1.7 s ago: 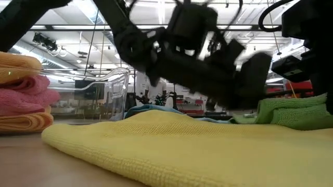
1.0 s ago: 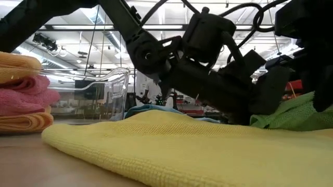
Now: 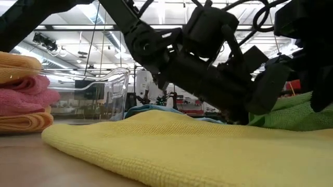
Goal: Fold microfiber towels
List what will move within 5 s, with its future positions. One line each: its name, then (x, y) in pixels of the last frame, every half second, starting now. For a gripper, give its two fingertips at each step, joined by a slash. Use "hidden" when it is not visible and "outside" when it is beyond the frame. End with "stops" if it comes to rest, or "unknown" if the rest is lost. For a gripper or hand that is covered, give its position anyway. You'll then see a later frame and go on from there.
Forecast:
green microfiber towel: (301, 114) (300, 114) (298, 114) (297, 111) (297, 103) (297, 102) (297, 104) (289, 106) (280, 108) (276, 114) (269, 114)
robot's left gripper: (294, 133)/(295, 133) (285, 124)/(286, 124) (266, 115)/(266, 115) (266, 112)/(267, 112) (260, 109)/(260, 109) (250, 123)/(250, 123) (243, 130)/(244, 130) stops
robot's right gripper: (314, 111)/(308, 111) (315, 111)/(309, 111) (316, 112)/(310, 112) (318, 112)/(311, 112) (322, 91)/(315, 92) (325, 81)/(318, 83) (298, 89)/(293, 90) (281, 100)/(278, 100) (268, 104)/(265, 104) (270, 118)/(265, 118) (248, 115)/(240, 112)

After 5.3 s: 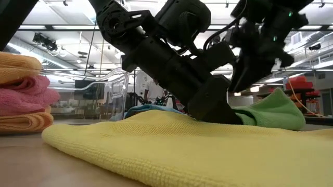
green microfiber towel: (265, 113) (264, 115) (261, 118) (260, 119) (260, 119) (260, 119) (260, 119) (261, 119) (261, 120) (261, 117) (249, 113)
yellow microfiber towel: (208, 148) (208, 148) (208, 148) (208, 148) (208, 148) (208, 148) (208, 148) (211, 148) (213, 148) (217, 147) (219, 147)
robot's left gripper: (243, 130)/(243, 130) (243, 130)/(243, 131) (243, 129)/(243, 129) (235, 83)/(236, 83) (238, 93)/(240, 105) (243, 98)/(239, 114) (237, 106)/(223, 129) (239, 112)/(227, 133) (238, 120)/(229, 133) (234, 124)/(234, 125) (227, 111)/(226, 112)
robot's right gripper: (236, 93)/(230, 92) (253, 102)/(245, 102) (249, 123)/(243, 121) (250, 127)/(245, 125) (249, 126)/(244, 124) (249, 126)/(244, 124) (249, 126)/(244, 124) (248, 125)/(244, 124) (248, 125)/(244, 124) (251, 124)/(246, 123) (250, 87)/(245, 87)

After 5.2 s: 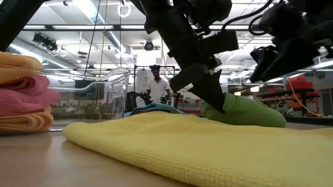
green microfiber towel: (241, 112) (238, 108) (234, 105) (236, 101) (239, 98) (244, 94) (242, 94) (242, 94) (237, 94) (215, 86) (175, 75)
robot's left gripper: (225, 110)/(224, 111) (222, 111)/(222, 111) (226, 98)/(227, 98) (224, 93)/(225, 93) (221, 82)/(229, 81) (234, 69)/(250, 57) (233, 83)/(250, 77) (231, 89)/(241, 86) (233, 89)/(234, 89) (217, 83)/(217, 83) (168, 57)/(169, 57)
robot's right gripper: (261, 81)/(251, 82) (256, 101)/(244, 93) (243, 118)/(234, 103) (240, 115)/(237, 110) (243, 106)/(242, 106) (247, 100)/(247, 100) (246, 98)/(245, 99) (245, 98)/(245, 98) (245, 97)/(243, 97) (251, 92)/(243, 93) (261, 83)/(252, 84)

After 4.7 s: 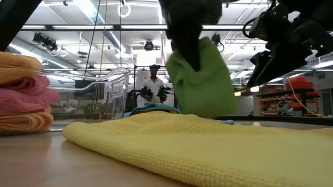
green microfiber towel: (202, 81) (157, 71) (115, 64) (86, 66) (77, 74) (73, 71) (74, 70) (80, 77) (81, 86) (80, 95) (81, 101)
robot's left gripper: (198, 71)/(198, 71) (153, 57)/(153, 58) (113, 54)/(113, 54) (83, 61)/(83, 61) (82, 65)/(81, 66) (73, 69)/(72, 69) (79, 65)/(79, 65) (79, 83)/(79, 84) (85, 95)/(84, 96) (85, 103)/(83, 104) (85, 106)/(80, 106)

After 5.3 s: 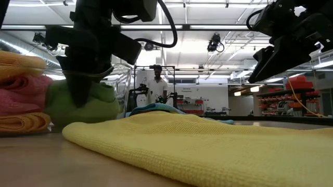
blue microfiber towel: (168, 115) (168, 115) (168, 115) (168, 115) (168, 115) (168, 115) (168, 115) (168, 115) (170, 114) (180, 110) (190, 106)
robot's left gripper: (87, 106)/(80, 106) (82, 84)/(70, 79) (91, 113)/(82, 115) (93, 103)/(89, 103) (123, 66)/(120, 66) (194, 72)/(197, 73) (199, 112)/(204, 116) (202, 119)/(206, 121) (200, 118)/(200, 118) (220, 87)/(220, 87) (238, 75)/(238, 75)
robot's right gripper: (258, 80)/(250, 82) (257, 79)/(250, 82) (257, 79)/(250, 82) (257, 79)/(250, 82) (257, 79)/(249, 82) (257, 79)/(249, 82) (261, 87)/(253, 87) (261, 87)/(252, 87) (260, 86)/(252, 86) (252, 83)/(246, 81) (242, 84)/(237, 81)

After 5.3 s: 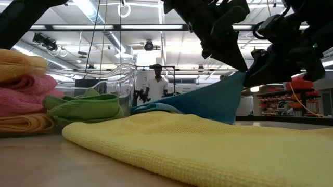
blue microfiber towel: (197, 104) (197, 105) (197, 106) (198, 108) (199, 108) stops
robot's left gripper: (245, 70)/(245, 70) (250, 70)/(251, 70) (197, 91)/(197, 93) (168, 93)/(165, 96) (172, 93)/(162, 95) (159, 107)/(152, 111) (158, 95)/(150, 98) (157, 101)/(149, 105) (153, 102)/(146, 104) (155, 104)/(155, 104) (185, 71)/(185, 71)
robot's right gripper: (243, 86)/(238, 83) (243, 87)/(243, 87) (255, 96)/(255, 96) (269, 107)/(269, 107) (274, 104)/(274, 104) (274, 104)/(274, 104) (274, 104)/(274, 104) (274, 104)/(274, 104) (274, 104)/(274, 104) (274, 104)/(274, 104) (275, 96)/(274, 96)

